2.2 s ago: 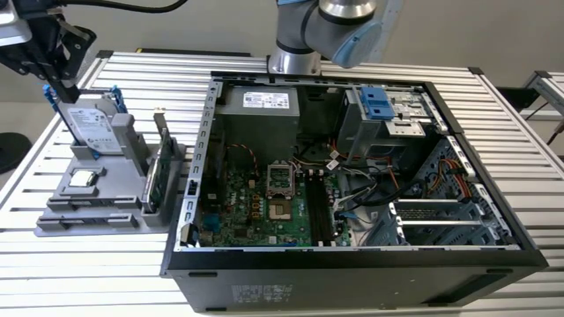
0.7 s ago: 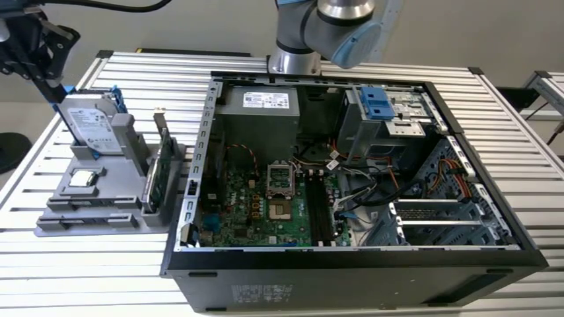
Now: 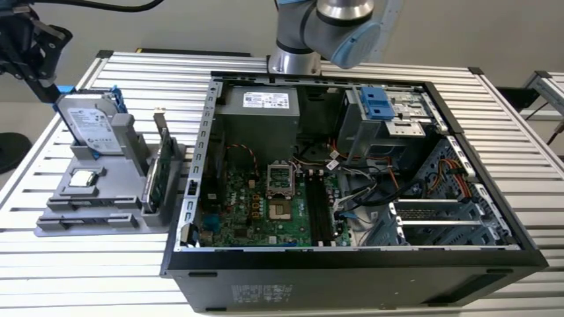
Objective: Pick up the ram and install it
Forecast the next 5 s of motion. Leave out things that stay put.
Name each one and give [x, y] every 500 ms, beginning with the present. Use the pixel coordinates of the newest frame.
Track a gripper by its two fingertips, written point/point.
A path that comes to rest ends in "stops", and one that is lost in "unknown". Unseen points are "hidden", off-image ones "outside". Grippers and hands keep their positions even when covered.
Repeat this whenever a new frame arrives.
gripper: [54, 101]/[54, 101] [49, 100]/[49, 100] [45, 100]/[45, 100] [42, 100]/[42, 100] [41, 101]/[41, 101] [41, 101]/[41, 101] [41, 102]/[41, 102] [40, 103]/[40, 103] stops

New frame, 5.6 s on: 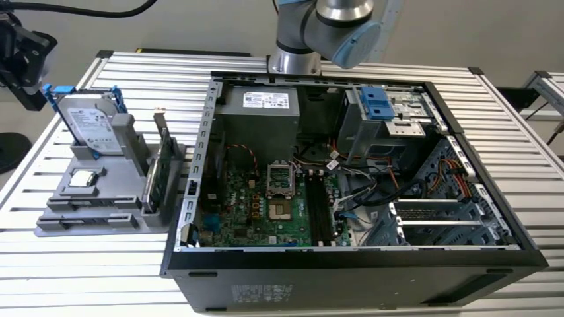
gripper: [40, 108]/[40, 108] [40, 110]/[40, 110] [40, 111]/[40, 111] [40, 113]/[40, 113] [39, 115]/[39, 115] [38, 118]/[38, 118] [35, 122]/[35, 122] [33, 125]/[33, 125] [30, 129]/[30, 129] [28, 132]/[28, 132] [27, 134]/[27, 134]

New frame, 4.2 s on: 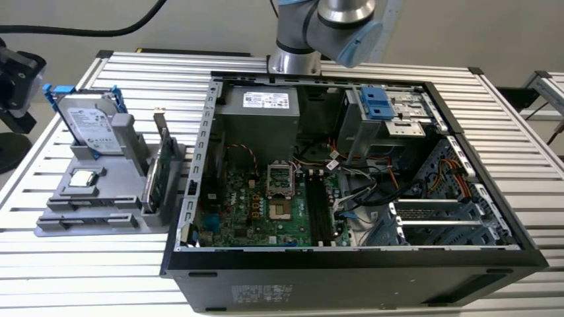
gripper: [29, 130]/[29, 130] [28, 133]/[28, 133] [26, 135]/[26, 135] [26, 135]/[26, 135] [26, 135]/[26, 135] [26, 135]/[26, 135] [26, 135]/[26, 135] [26, 135]/[26, 135] [27, 137]/[27, 137] [29, 139]/[29, 139] [32, 142]/[32, 142]

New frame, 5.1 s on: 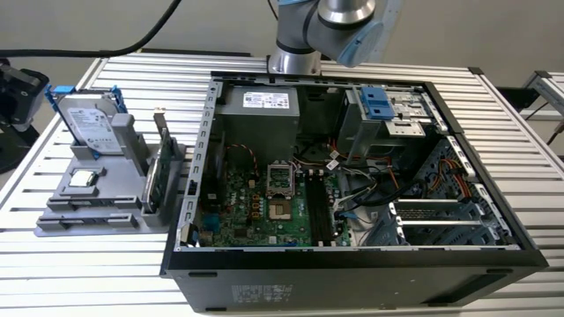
gripper: [32, 143]/[32, 143] [34, 145]/[34, 145] [36, 147]/[36, 147] [38, 149]/[38, 149] [40, 151]/[40, 151] [41, 153]/[41, 153] [42, 155]/[42, 155] [44, 156]/[44, 156] [45, 157]/[45, 157] stops

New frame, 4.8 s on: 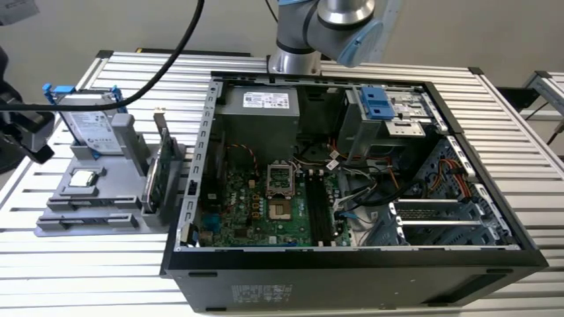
gripper: [47, 160]/[47, 160] [48, 161]/[48, 161] [49, 163]/[49, 163] [50, 165]/[50, 165] [51, 166]/[51, 166] [52, 168]/[52, 168] [53, 169]/[53, 169] [54, 171]/[54, 171] stops

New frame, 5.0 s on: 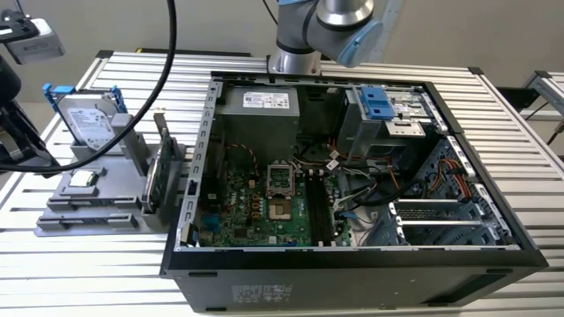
gripper: [55, 174]/[55, 174] [55, 174]/[55, 174] [55, 175]/[55, 175] [55, 176]/[55, 176] [55, 176]/[55, 176] [55, 193]/[44, 149] [54, 193]/[44, 149] [53, 193]/[44, 149] [50, 195]/[47, 149] [47, 198]/[51, 149] [45, 200]/[54, 150]

